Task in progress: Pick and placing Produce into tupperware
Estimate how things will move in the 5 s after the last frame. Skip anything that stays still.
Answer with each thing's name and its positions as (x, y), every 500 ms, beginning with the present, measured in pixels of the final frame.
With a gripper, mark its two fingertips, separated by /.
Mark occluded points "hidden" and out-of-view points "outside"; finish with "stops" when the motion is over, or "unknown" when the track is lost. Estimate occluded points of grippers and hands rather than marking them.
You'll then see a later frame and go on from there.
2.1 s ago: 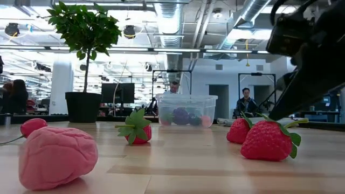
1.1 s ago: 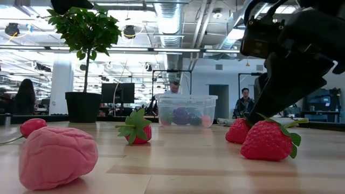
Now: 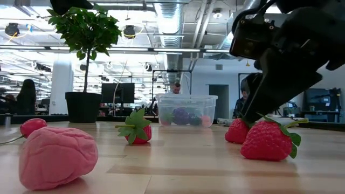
red toy strawberry: (239, 131) (239, 131) (239, 131) (239, 131) (240, 131) (240, 132) (240, 132) (240, 132) (242, 130) (245, 123) (245, 123)
robot's right gripper: (248, 119)/(239, 125) (245, 117)/(235, 124) (244, 117)/(233, 123) (243, 117)/(232, 122) (240, 113)/(228, 118) (228, 138)/(218, 139) (241, 147)/(228, 145) (245, 149)/(234, 146) (247, 145)/(237, 143) (239, 113)/(234, 113) (226, 78)/(226, 79)

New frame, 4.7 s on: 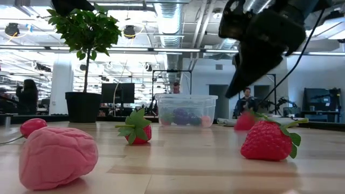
red toy strawberry: (246, 121) (245, 124) (243, 128) (243, 128) stops
robot's right gripper: (229, 95)/(227, 96) (233, 76)/(232, 79) (244, 79)/(239, 85) (246, 87)/(241, 91) (247, 100)/(240, 104) (241, 100)/(236, 105) (250, 128)/(243, 129) (248, 135)/(242, 135) (242, 136)/(238, 135) stops

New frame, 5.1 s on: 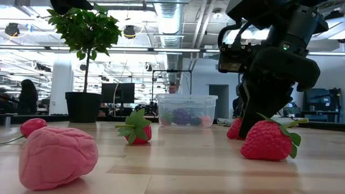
red toy strawberry: (240, 128) (240, 128) (240, 128) (240, 128) (240, 128) (240, 128) (240, 128) (239, 128) (238, 126) (237, 124) (222, 107)
robot's right gripper: (243, 137)/(240, 136) (243, 137)/(240, 136) (243, 137)/(240, 136) (243, 137)/(240, 136) (242, 137)/(239, 136) (242, 137)/(239, 135) (241, 136)/(238, 135) (241, 136)/(238, 135) (241, 136)/(238, 135) (237, 131)/(235, 131) (222, 120)/(222, 121)

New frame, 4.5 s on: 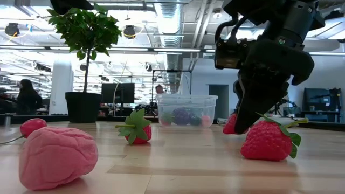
red toy strawberry: (237, 124) (222, 107) (207, 90) (194, 75) (190, 69) (189, 70) (186, 72) (184, 83) (181, 98) (179, 114) (178, 120)
robot's left gripper: (93, 8)/outside (93, 8)/outside (93, 8)/outside (92, 8)/outside (86, 20)/(82, 8) (88, 21)/(85, 10) stops
robot's right gripper: (237, 131)/(235, 131) (222, 120)/(222, 121) (203, 99)/(204, 100) (194, 78)/(196, 78) (191, 74)/(193, 73) (189, 74)/(191, 74) (184, 75)/(187, 76) (182, 78)/(185, 79) (176, 93)/(180, 94) (176, 94)/(181, 94) (174, 80)/(179, 82)

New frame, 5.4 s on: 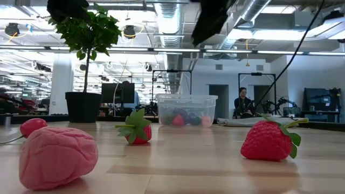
robot's left gripper: (90, 17)/(88, 6) (101, 12)/(97, 1) (100, 15)/(95, 6) (95, 20)/(89, 11) (95, 20)/(88, 11) (94, 24)/(88, 17) (94, 24)/(87, 15) stops
robot's right gripper: (194, 38)/(195, 45) (238, 6)/(231, 22) outside/(253, 10) (266, 19)/(259, 61) (233, 75)/(237, 93) (241, 86)/(241, 98) (244, 100)/(244, 110) (249, 122)/(250, 125) (265, 148)/(261, 143) (262, 152)/(261, 146) (262, 152)/(262, 147)

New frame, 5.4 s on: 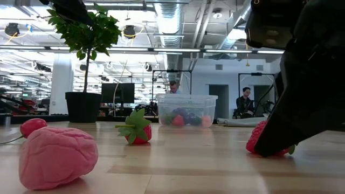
red toy strawberry: (270, 138) (269, 138) (263, 137) (254, 134) (213, 110) (175, 84) (153, 65) hidden (118, 121) stops
robot's left gripper: (93, 23)/(86, 14) (93, 23)/(86, 14) (93, 23)/(86, 14) (93, 23)/(86, 14) (92, 24)/(85, 14) (84, 29)/(75, 19) (67, 28)/(54, 16) (45, 22)/(27, 6) (21, 15)/outside (46, 13)/(35, 1) (62, 40)/(63, 31)
robot's right gripper: (258, 152)/(259, 147) (256, 152)/(257, 147) (256, 152)/(257, 147) (238, 141)/(243, 141) (198, 113)/(207, 115) (164, 91)/(173, 92) (139, 64)/(149, 67) (144, 67)/(154, 68) (156, 62)/(163, 62) (177, 4)/(183, 7) outside

